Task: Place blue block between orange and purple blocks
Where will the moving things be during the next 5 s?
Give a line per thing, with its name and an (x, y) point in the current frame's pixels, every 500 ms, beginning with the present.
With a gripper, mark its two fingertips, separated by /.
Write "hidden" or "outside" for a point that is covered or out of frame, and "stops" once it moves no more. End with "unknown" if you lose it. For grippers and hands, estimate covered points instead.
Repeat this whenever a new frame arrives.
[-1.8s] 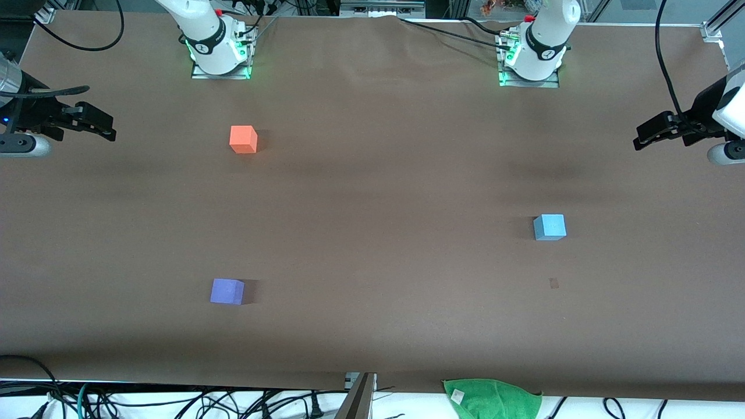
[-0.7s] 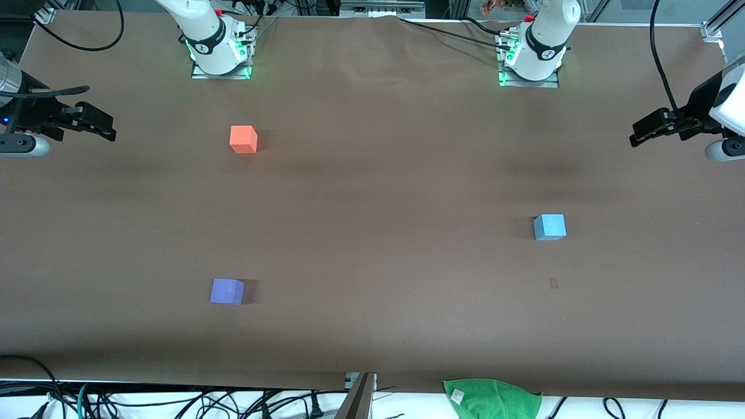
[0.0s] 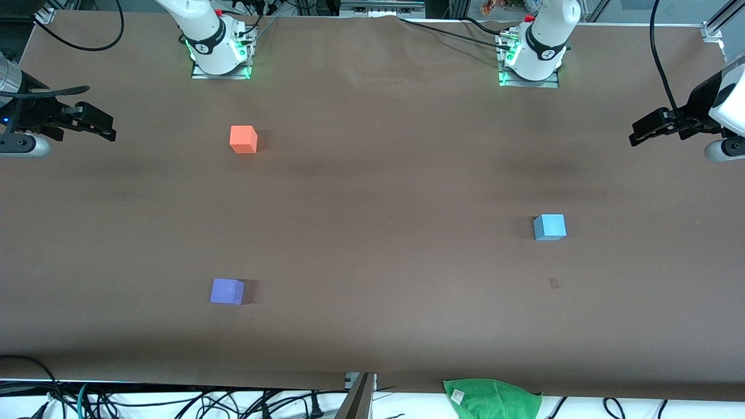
light blue block: (549, 227) (549, 227) (549, 227) (549, 227) (549, 227) (549, 227) (525, 220) (483, 207) (458, 199) hidden hidden
robot's left gripper: (633, 141)/(679, 135) (633, 141)/(678, 134) (625, 146)/(669, 140) (571, 204)/(605, 199) (548, 224)/(579, 221) (541, 226)/(571, 224) (538, 228)/(557, 227) (508, 217)/(527, 212) (407, 186)/(425, 178) (362, 196)/(377, 186) (359, 208)/(385, 191)

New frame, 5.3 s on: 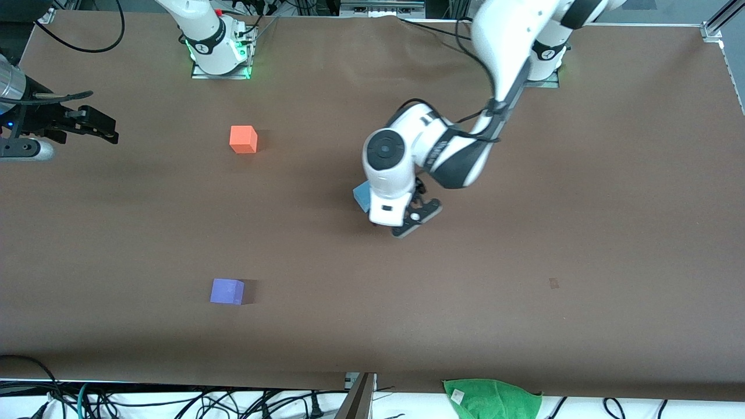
light blue block: (368, 196) (368, 196) (368, 196) (368, 196) (368, 196) (368, 196) (368, 196) (368, 196) hidden hidden (253, 225)
robot's left gripper: (385, 219)/(412, 200) (482, 218)/(516, 201) (576, 197)/(615, 186) (599, 192)/(639, 184) (622, 172)/(666, 164) (631, 162)/(676, 158) stops
robot's right gripper: (67, 139)/(114, 139) (106, 158)/(152, 154) (169, 179)/(211, 169) (259, 202)/(295, 188) (331, 198)/(359, 182) (350, 198)/(375, 181) (355, 196)/(380, 179) (355, 199)/(379, 183) (355, 202)/(372, 193) (289, 219)/(309, 215) (233, 220)/(255, 219)

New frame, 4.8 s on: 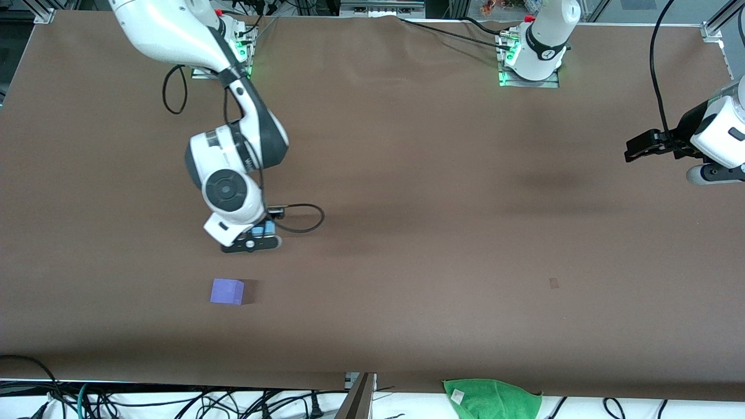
light blue block: (262, 226) (234, 225) (230, 218) (234, 217) stops
robot's right gripper: (249, 220)/(271, 218) (217, 221)/(238, 222) (218, 215)/(238, 216) (226, 213)/(245, 212) (219, 213)/(247, 212) (182, 217)/(219, 212) (116, 198)/(161, 193) (87, 177)/(136, 173) (91, 154)/(137, 148) (47, 133)/(97, 131) (57, 135)/(106, 130)

